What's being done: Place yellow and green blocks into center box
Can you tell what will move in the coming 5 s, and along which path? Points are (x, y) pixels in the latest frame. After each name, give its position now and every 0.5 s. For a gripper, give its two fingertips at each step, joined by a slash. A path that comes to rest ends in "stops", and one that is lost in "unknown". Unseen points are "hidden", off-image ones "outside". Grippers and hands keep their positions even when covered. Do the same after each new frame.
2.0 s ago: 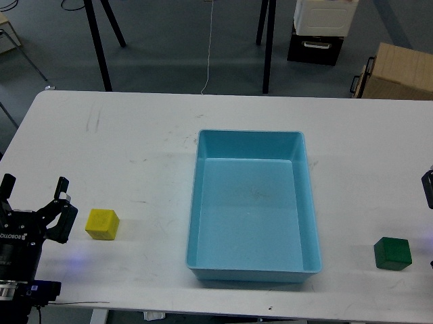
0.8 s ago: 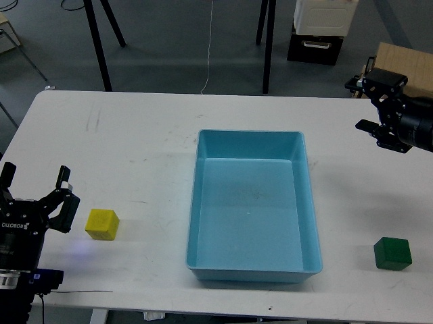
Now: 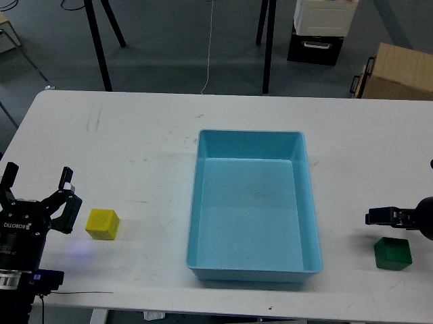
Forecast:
green block: (392, 254) (392, 254) (395, 254) (304, 160) (255, 207) (243, 217) stops
robot's left gripper: (19, 164)/(70, 170) (21, 165)/(71, 171) (26, 167)/(76, 174) (29, 167)/(79, 174) (30, 170)/(79, 176) (31, 171)/(80, 177) (34, 168)/(83, 175) (34, 166)/(83, 173) (28, 161)/(78, 168) outside/(29, 139) outside/(9, 102)
robot's right gripper: (368, 216)/(405, 223) (374, 239)/(412, 243) (386, 250)/(386, 250) (297, 152)/(297, 153) (235, 210)/(250, 209) (234, 176)/(269, 181) (287, 28)/(299, 68) (409, 16)/(365, 49) (430, 142)/(381, 154) outside/(407, 160) outside/(406, 155)

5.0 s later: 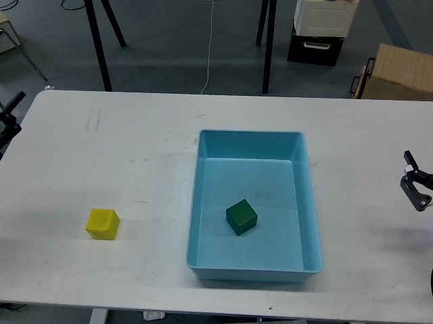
yellow block: (102, 225) (102, 225) (102, 225) (102, 225) (102, 226) (100, 227) (176, 140) (243, 187) (263, 216) (279, 228) (279, 228)
robot's left gripper: outside/(11, 102) (105, 74)/(99, 116) (101, 157)/(61, 155) (116, 201)/(79, 193) (116, 216)/(82, 209) (104, 217)/(103, 217) (172, 126)/(171, 126) (252, 180)/(249, 179) (279, 209)/(249, 192) (270, 139)/(235, 135) outside/(215, 21)
robot's right gripper: outside/(407, 155) outside/(409, 146) outside/(405, 149) outside/(405, 153) outside/(405, 155) outside/(405, 156) outside/(398, 158) outside/(400, 159) outside/(403, 163) outside/(403, 161) outside/(408, 163)

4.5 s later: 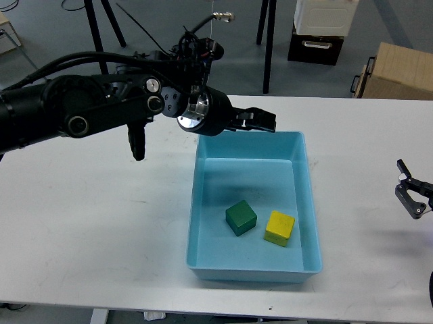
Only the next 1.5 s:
robot's left gripper: (270, 135)/(234, 132) outside/(211, 16) (21, 66)/(76, 95) outside/(53, 189)
robot's right gripper: outside/(403, 160) outside/(408, 163) outside/(404, 166) outside/(393, 189)

